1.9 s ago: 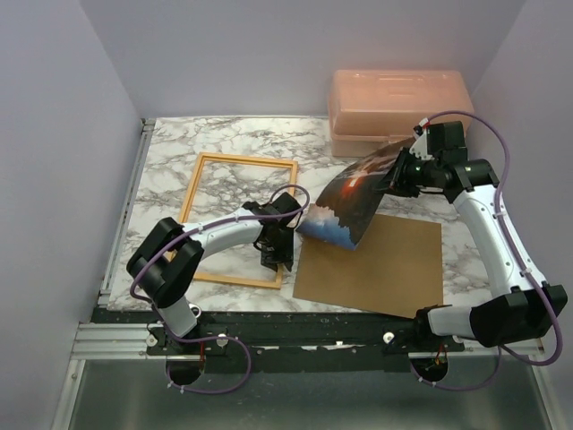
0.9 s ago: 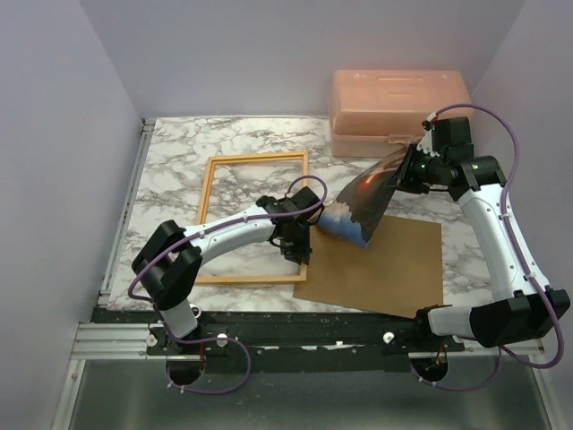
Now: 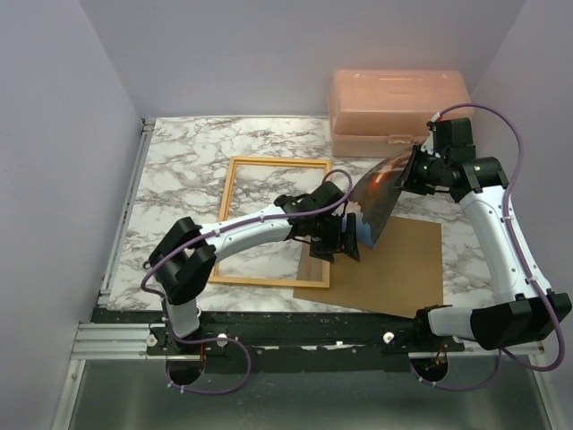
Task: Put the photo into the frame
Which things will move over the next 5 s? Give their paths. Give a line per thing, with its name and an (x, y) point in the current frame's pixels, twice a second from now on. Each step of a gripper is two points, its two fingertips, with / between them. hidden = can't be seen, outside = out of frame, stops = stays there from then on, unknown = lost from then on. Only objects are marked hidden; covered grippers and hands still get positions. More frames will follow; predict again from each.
sunset photo with white back: (372, 193) (372, 194) (372, 195) (373, 196) (374, 196) (374, 197) (374, 190) (381, 177) (355, 180) (323, 191) (328, 182)
wooden picture frame: (275, 219) (275, 219) (275, 219) (276, 220) (277, 222) (278, 223) (278, 223) (278, 223) (278, 223) (278, 223) (289, 219)
robot's left gripper: (333, 259)/(357, 257) (288, 264)/(304, 261) (297, 271)/(309, 271) (301, 275)/(313, 275) (314, 279)/(326, 279) (327, 282)/(335, 282) (329, 284)/(339, 284) (276, 254)/(289, 249) (217, 251)/(237, 243) (215, 265)/(230, 261) (238, 268)/(242, 267)
robot's right gripper: (396, 185)/(396, 185) (393, 185)/(393, 185) (391, 186)/(391, 186) (390, 188)/(391, 188) (390, 190)/(390, 190) (389, 190)/(389, 190) (390, 181)/(391, 181) (380, 174)/(381, 174) (361, 169)/(362, 169) (351, 172)/(351, 172) (350, 171)/(350, 171)

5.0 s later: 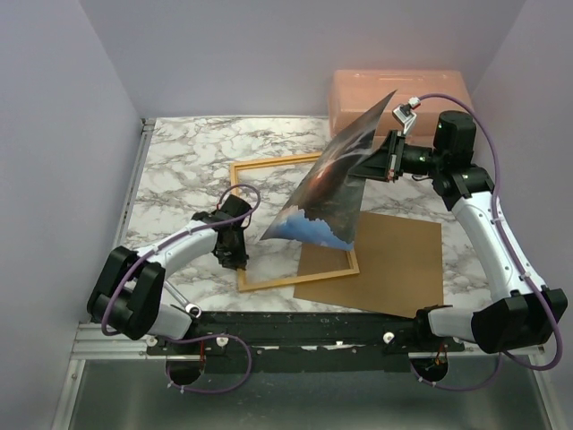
sunset photo with white back: (329, 182) (329, 186) (328, 190) (328, 192) (321, 188) (297, 194) (297, 211) (306, 214) (305, 214) (304, 223) (306, 215)
wooden picture frame: (289, 219) (298, 236) stops
robot's left gripper: (238, 268)/(243, 267) (240, 282)/(245, 282) (238, 282)/(259, 279) (235, 274)/(254, 265) (232, 269)/(249, 258) (232, 270)/(250, 259) (232, 270)/(250, 260) (232, 270)/(248, 261) (232, 270)/(244, 264) (236, 269)/(243, 266) (229, 267)/(249, 259)
robot's right gripper: (350, 171)/(350, 171) (349, 177)/(349, 177) (348, 182)/(348, 182) (346, 180)/(346, 180) (334, 170)/(334, 170) (326, 185)/(326, 185) (337, 220)/(337, 220) (340, 213)/(341, 213) (339, 213)/(339, 213) (337, 218)/(338, 218) (334, 212)/(334, 212)

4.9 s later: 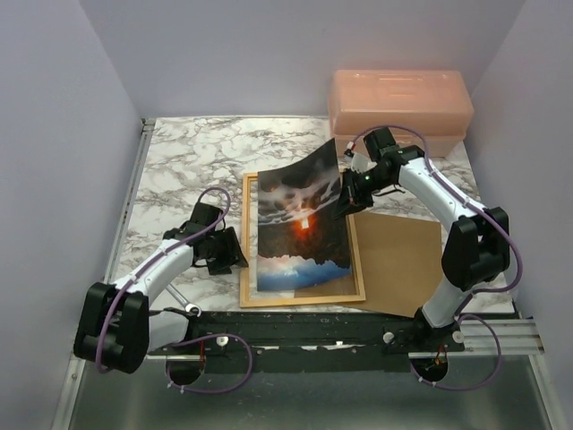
sunset photo with white back: (303, 222) (328, 161) (394, 117) (383, 149) (365, 183) (347, 211) (340, 219) (337, 222) (337, 221) (327, 225) (308, 237)
robot's left gripper: (232, 270)/(247, 263) (225, 247)/(250, 239) (224, 255)/(249, 248) (224, 257)/(249, 249) (226, 257)/(251, 249) (262, 244)/(282, 234) (296, 239)/(310, 227) (302, 249)/(313, 238) (303, 244)/(303, 243) (293, 242)/(293, 242) (257, 250)/(257, 250)
robot's right gripper: (334, 215)/(335, 216) (344, 167)/(344, 167) (395, 137)/(396, 137) (389, 161)/(389, 161) (353, 183)/(353, 183) (313, 215)/(318, 215) (295, 222)/(309, 224) (295, 211)/(314, 214) (314, 195)/(333, 199) (322, 200)/(348, 205) (327, 206)/(353, 211)

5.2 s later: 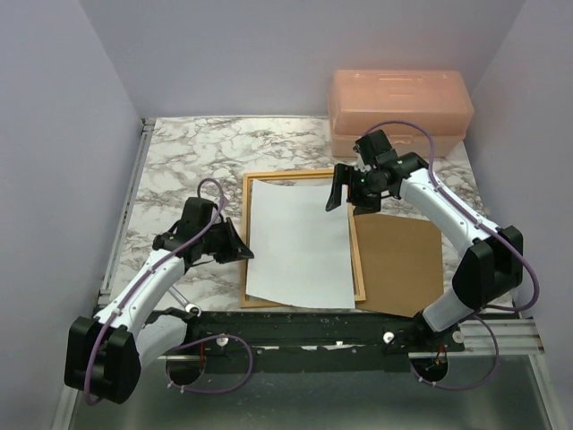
robot's left gripper: (251, 254)/(252, 254) (244, 249)/(245, 249) (246, 239)/(247, 239) (236, 239)/(237, 238) (236, 246)/(236, 246) (249, 247)/(249, 247) (260, 255)/(267, 249) (263, 246)/(263, 245) (261, 248)/(261, 248) (268, 247)/(272, 244) (242, 239)/(267, 228)
robot's right gripper: (328, 208)/(354, 213) (331, 211)/(357, 216) (337, 215)/(362, 221) (337, 216)/(362, 222) (336, 219)/(361, 225) (335, 222)/(359, 229) (334, 222)/(358, 228) (334, 222)/(358, 228) (335, 222)/(359, 228) (337, 228)/(361, 235) (337, 240)/(361, 246)

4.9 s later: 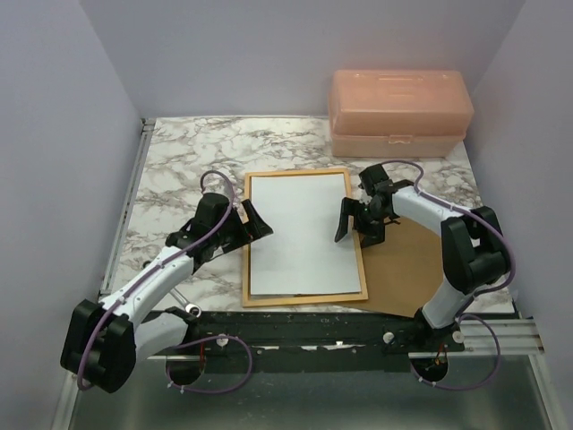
sunset photo with white back: (302, 234) (291, 233) (270, 225) (250, 217) (230, 210) (230, 210) (230, 210) (231, 193) (231, 177) (231, 170) (231, 166)
wooden picture frame: (301, 235) (291, 233) (270, 225) (250, 218) (230, 211) (230, 211) (230, 211) (231, 193) (231, 177) (231, 170) (231, 166)
brown backing board: (371, 261) (364, 261) (351, 260) (338, 257) (327, 255) (327, 255) (326, 255) (331, 250) (334, 248) (334, 248) (343, 249)
robot's left gripper: (246, 241)/(270, 230) (220, 243)/(249, 232) (220, 247)/(249, 237) (226, 252)/(255, 242) (245, 270)/(270, 262) (252, 293)/(276, 284) (253, 288)/(277, 277) (250, 261)/(273, 249) (250, 236)/(275, 226) (239, 226)/(264, 215) (265, 232)/(287, 223)
robot's right gripper: (337, 239)/(361, 245) (325, 241)/(348, 248) (284, 233)/(307, 239) (259, 229)/(281, 233) (303, 229)/(325, 237) (329, 247)/(352, 257) (328, 246)/(349, 258) (328, 246)/(349, 258) (328, 246)/(349, 258) (328, 246)/(349, 258) (337, 251)/(360, 262)

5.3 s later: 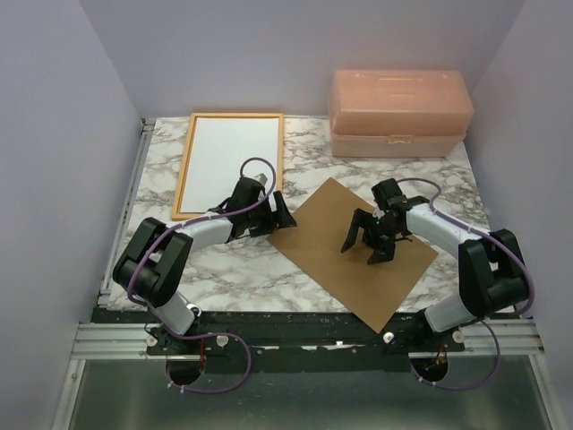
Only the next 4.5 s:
brown backing board: (354, 251) (353, 250) (347, 252) (340, 254) (341, 253) (345, 251) (350, 248) (335, 249) (304, 244) (304, 244)
robot's left gripper: (274, 232)/(296, 225) (274, 229)/(296, 221) (266, 234)/(286, 224) (258, 245)/(276, 235) (263, 245)/(281, 235) (272, 237)/(281, 233) (278, 224)/(278, 223) (262, 227)/(262, 227) (210, 222)/(230, 211) (223, 263)/(242, 250)
robot's right gripper: (344, 249)/(368, 261) (344, 250)/(368, 263) (323, 244)/(344, 260) (300, 244)/(321, 258) (299, 245)/(319, 259) (299, 245)/(318, 258) (302, 238)/(324, 249) (312, 225)/(336, 234) (329, 209)/(355, 218) (322, 201)/(346, 208)

